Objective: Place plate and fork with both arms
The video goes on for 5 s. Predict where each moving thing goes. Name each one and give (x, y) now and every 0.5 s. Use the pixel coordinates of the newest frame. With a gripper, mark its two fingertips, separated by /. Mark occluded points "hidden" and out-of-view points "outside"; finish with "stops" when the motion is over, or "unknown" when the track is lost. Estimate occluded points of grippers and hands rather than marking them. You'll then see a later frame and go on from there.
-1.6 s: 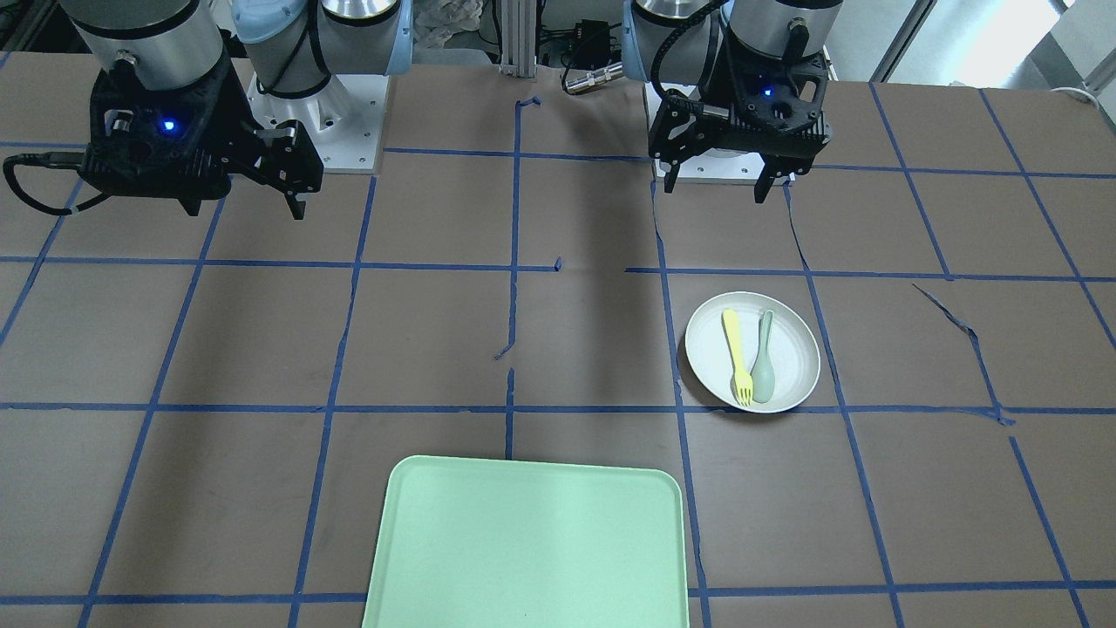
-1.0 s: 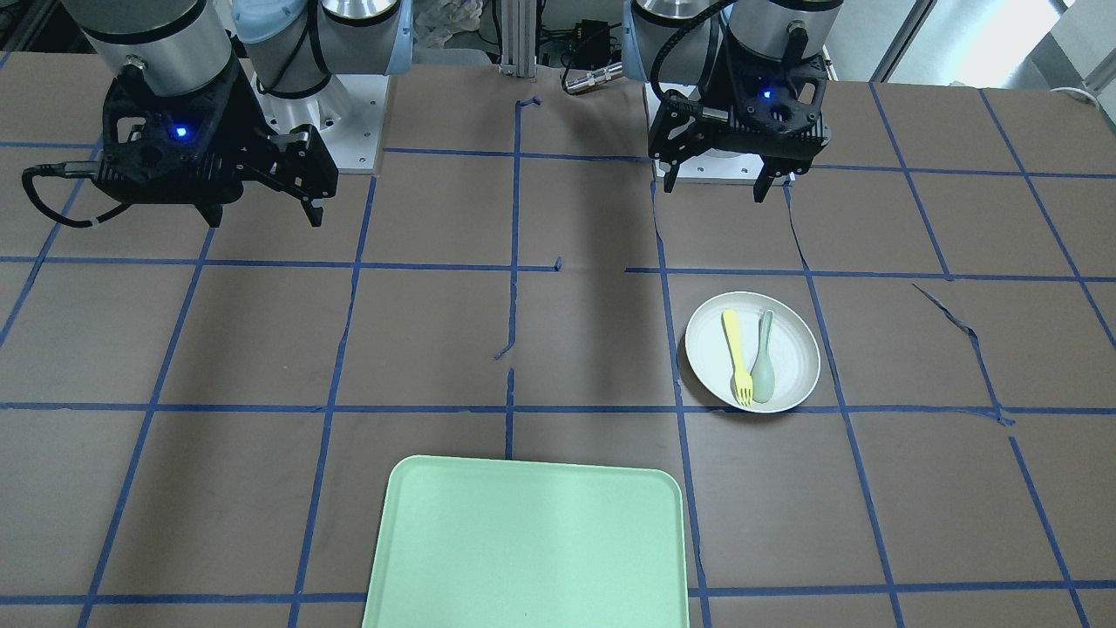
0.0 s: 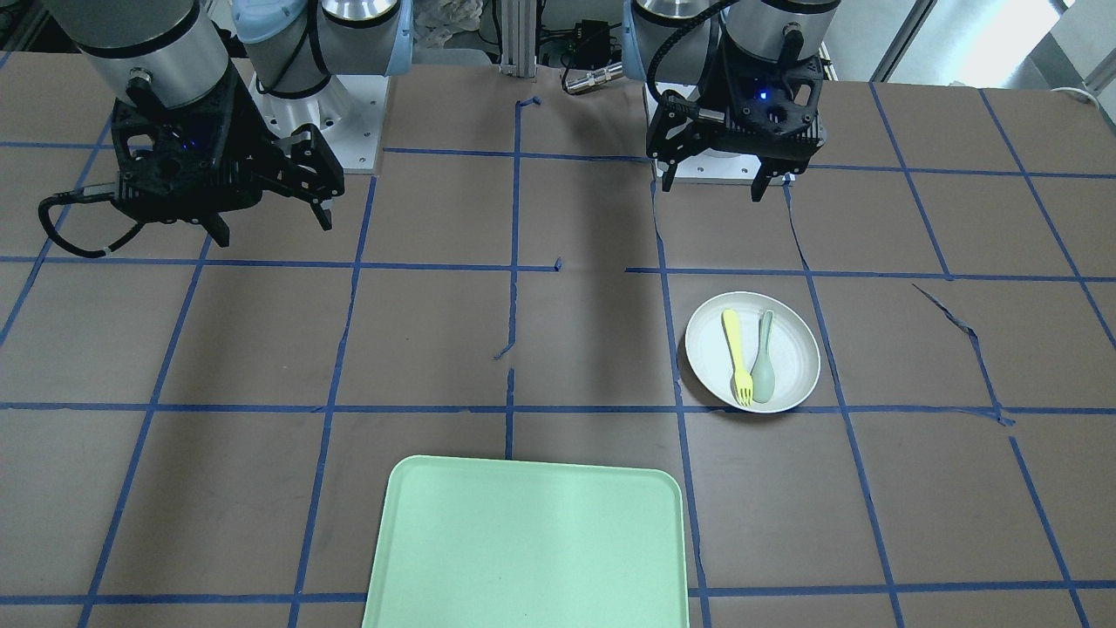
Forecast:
robot's left gripper: (750, 197)/(669, 187) (750, 196)/(669, 187) (750, 196)/(669, 187) (750, 196)/(668, 187) (750, 197)/(668, 187) (750, 197)/(668, 188) (750, 196)/(668, 187) (750, 197)/(668, 187) (749, 200)/(668, 191) (809, 275)/(738, 272) (840, 316)/(786, 313)

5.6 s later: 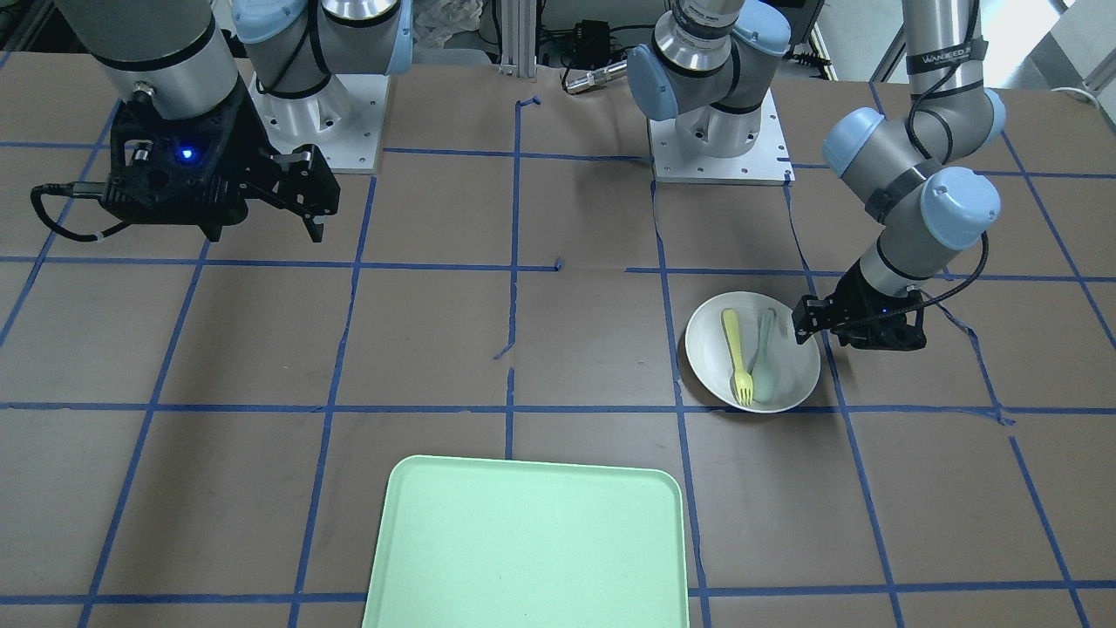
white round plate: (752, 352) (752, 354) (726, 381) (685, 419) (606, 484) (554, 530) (553, 538) stops
yellow plastic fork: (738, 358) (738, 359) (711, 386) (670, 424) (594, 488) (544, 534) (545, 543) stops
pale green spoon: (764, 359) (764, 360) (738, 383) (699, 417) (624, 484) (575, 530) (575, 538) stops
robot's left gripper: (837, 341)/(796, 339) (812, 349)/(807, 349) (805, 360)/(802, 360) (750, 401)/(748, 402) (664, 483)/(661, 483) (625, 528)/(622, 528) (651, 514)/(627, 514) (751, 392)/(680, 395) (763, 260)/(685, 263) (751, 229)/(672, 230) (749, 227)/(670, 228)
robot's right gripper: (316, 236)/(223, 236) (315, 236)/(222, 235) (315, 236)/(221, 235) (315, 235)/(222, 235) (316, 235)/(224, 234) (317, 235)/(224, 234) (317, 235)/(224, 234) (317, 236)/(224, 235) (318, 236)/(225, 235) (330, 253)/(236, 253) (452, 375)/(363, 376)

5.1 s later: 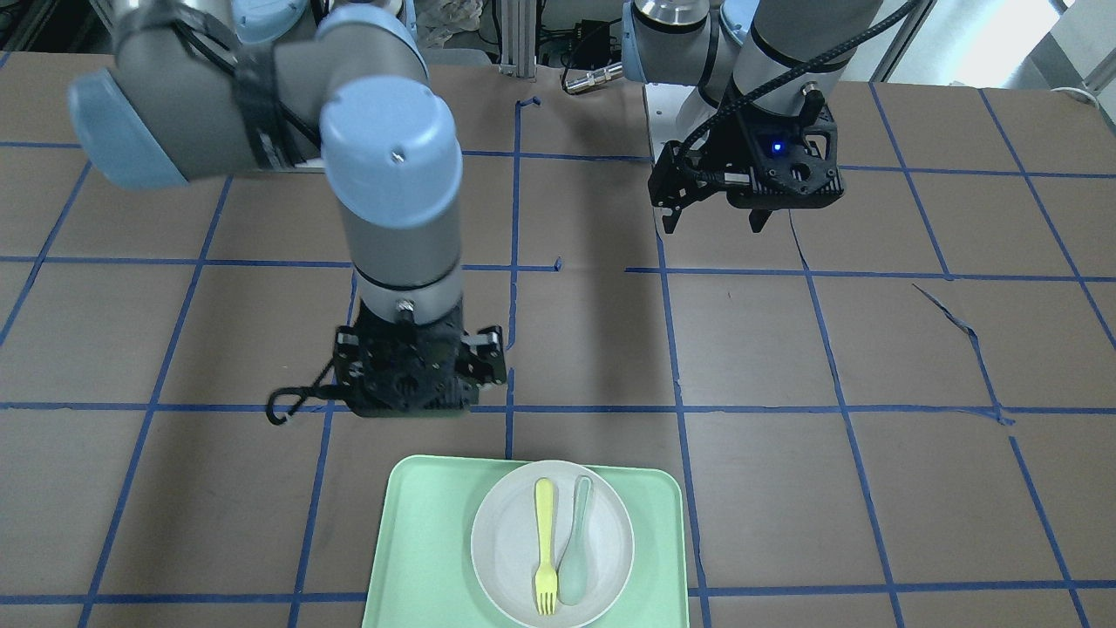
yellow plastic fork: (546, 548) (546, 548) (546, 548) (546, 548) (546, 548) (545, 550) (502, 563) (430, 565) (424, 561) (427, 557) (429, 553)
robot's right gripper: (469, 394)/(382, 395) (558, 503)/(480, 504) (565, 507)/(503, 512) (559, 505)/(528, 507) (560, 505)/(530, 507) (552, 504)/(535, 505) (517, 510)/(498, 510) (441, 516)/(422, 516) (439, 514)/(422, 515) (446, 505)/(408, 507) (429, 381)/(345, 386)

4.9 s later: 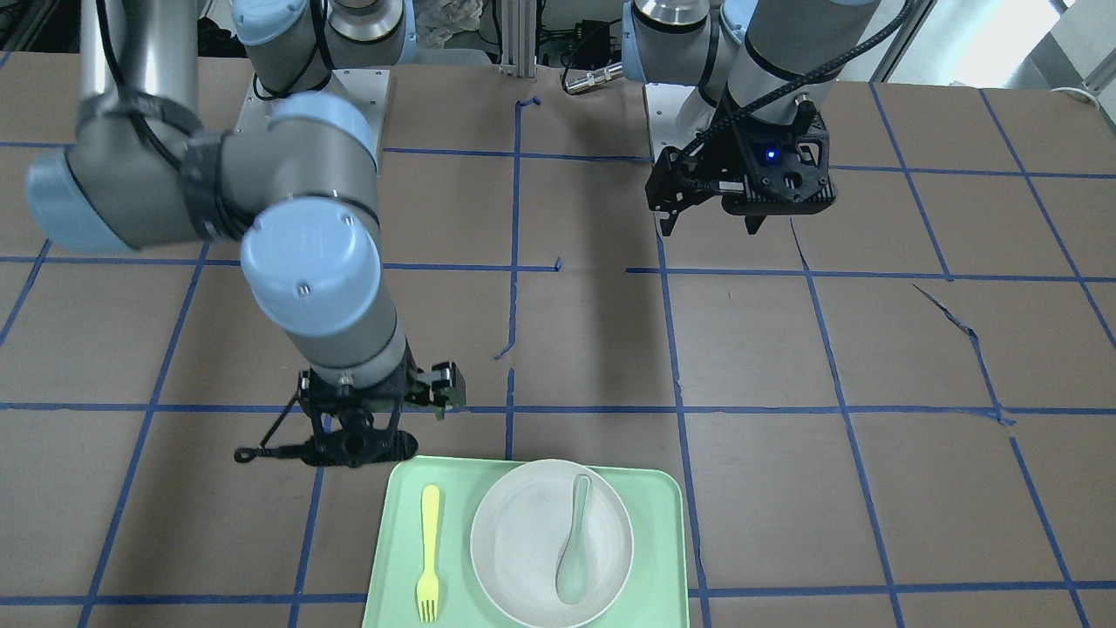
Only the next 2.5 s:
robot's right gripper: (436, 410)/(356, 415) (388, 251)/(295, 257) (369, 241)/(275, 245) stops

